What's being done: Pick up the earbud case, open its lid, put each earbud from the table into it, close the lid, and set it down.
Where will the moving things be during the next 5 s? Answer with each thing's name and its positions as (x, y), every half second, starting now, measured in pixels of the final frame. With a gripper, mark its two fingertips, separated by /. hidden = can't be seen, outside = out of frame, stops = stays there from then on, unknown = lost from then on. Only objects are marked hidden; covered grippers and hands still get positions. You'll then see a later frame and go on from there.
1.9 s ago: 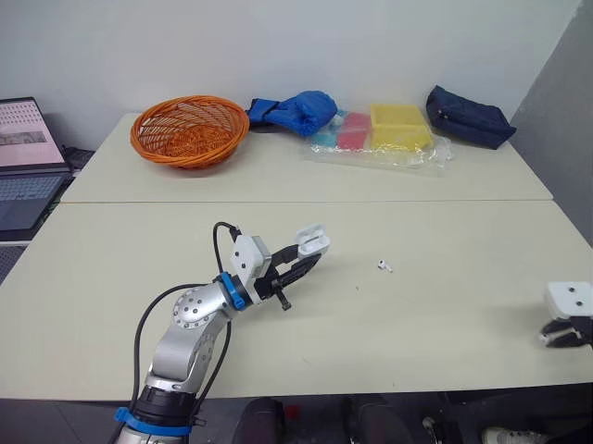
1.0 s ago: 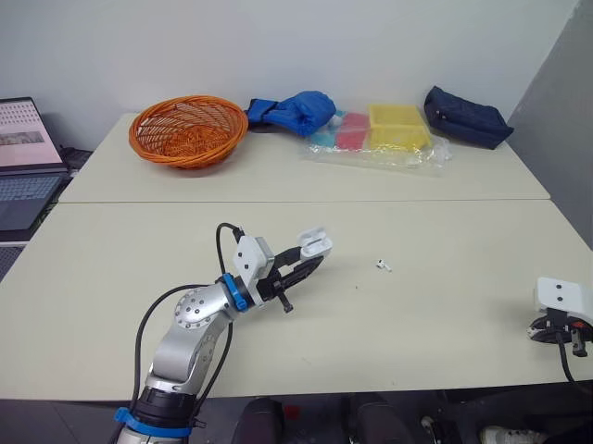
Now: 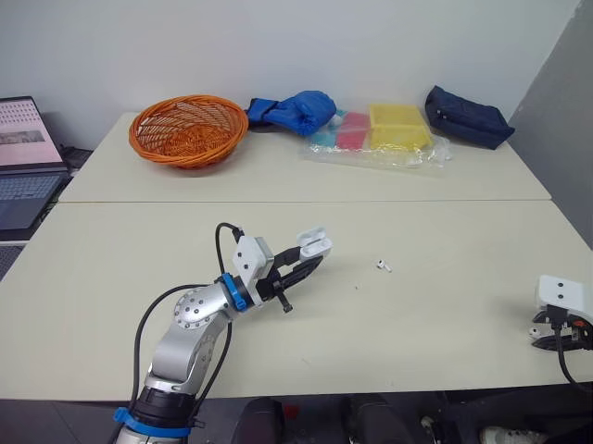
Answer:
white earbud case: (314, 244) (316, 236) (329, 212) (337, 196) (335, 192) (333, 190) (331, 190) (329, 190) (321, 191) stops
white earbud: (536, 333) (475, 297) (381, 205) (338, 172) (334, 185) (331, 188) (326, 190) (326, 195) (318, 196) (313, 196) (314, 196)
left gripper: (310, 246)/(323, 256) (312, 238)/(325, 248) (325, 215)/(339, 225) (334, 199)/(348, 209) (332, 195)/(346, 206) (330, 194)/(343, 205) (328, 194)/(341, 205) (327, 194)/(341, 203) (318, 194)/(333, 204) (313, 195)/(327, 204) (314, 195)/(328, 204)
right gripper: (532, 345)/(532, 321) (470, 303)/(472, 292) (374, 207)/(381, 199) (330, 172)/(339, 166) (327, 185)/(336, 179) (324, 188)/(334, 182) (319, 189)/(330, 182) (326, 188)/(341, 176) (360, 225)/(373, 212) (376, 259)/(387, 247) (372, 267)/(382, 256)

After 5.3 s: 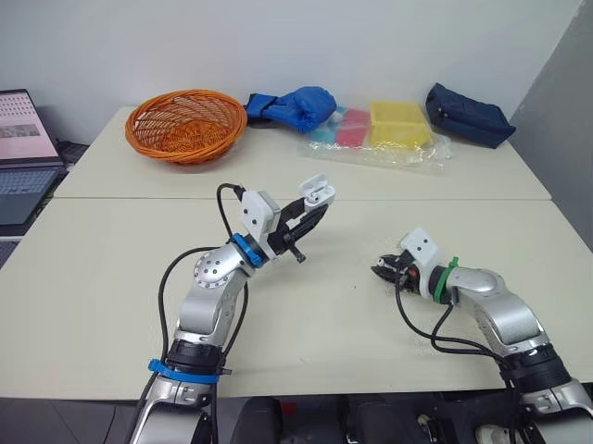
white earbud case: (317, 191) (315, 198) (313, 207) (312, 209) (314, 210) (315, 209) (315, 209) (315, 209) (316, 207) (322, 198) (326, 196)
white earbud: (314, 196) (312, 203) (310, 212) (309, 214) (311, 215) (312, 214) (312, 214) (312, 214) (314, 211) (320, 202) (324, 200)
white earbud: (383, 264) (441, 290) (524, 323) (524, 322) (535, 331) (536, 334) (536, 333) (536, 331) (504, 307) (378, 212) (349, 183)
left gripper: (314, 195)/(328, 204) (312, 201)/(326, 211) (310, 210)/(324, 218) (309, 212)/(323, 220) (312, 213)/(326, 221) (312, 213)/(326, 221) (312, 213)/(326, 221) (312, 213)/(326, 221) (313, 210)/(327, 219) (319, 200)/(333, 209) (323, 198)/(337, 207)
right gripper: (371, 268)/(380, 258) (434, 296)/(438, 285) (519, 331)/(517, 319) (518, 329)/(518, 316) (529, 339)/(529, 327) (529, 343)/(528, 319) (532, 346)/(528, 320) (532, 344)/(524, 318) (501, 313)/(500, 302) (374, 218)/(379, 207) (342, 186)/(350, 177)

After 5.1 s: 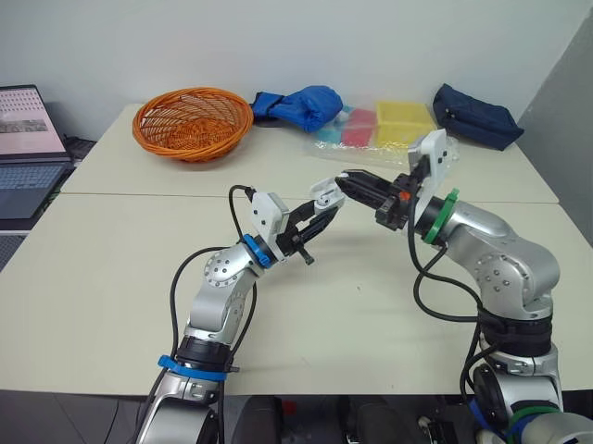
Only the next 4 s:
white earbud case: (327, 195) (327, 195) (327, 195) (326, 194) (331, 198) (342, 211) (338, 210) (324, 201) (322, 245)
white earbud: (324, 200) (324, 200) (324, 200) (323, 198) (327, 203) (337, 216) (339, 218) hidden hidden
white earbud: (343, 177) (343, 177) (336, 186) (333, 191) (339, 198) (351, 212) (352, 215) hidden hidden
left gripper: (323, 198)/(338, 206) (323, 198)/(338, 207) (323, 198)/(338, 207) (323, 197)/(337, 206) (327, 202)/(342, 212) (336, 214)/(350, 226) (333, 211)/(345, 222) (321, 199)/(331, 211) (325, 243)/(330, 249)
right gripper: (335, 179)/(344, 171) (335, 179)/(344, 170) (330, 187)/(338, 179) (328, 191)/(347, 174) (333, 182)/(351, 168) (337, 176)/(343, 171) (345, 190)/(350, 183) (369, 203)/(376, 189) (362, 270)/(373, 233)

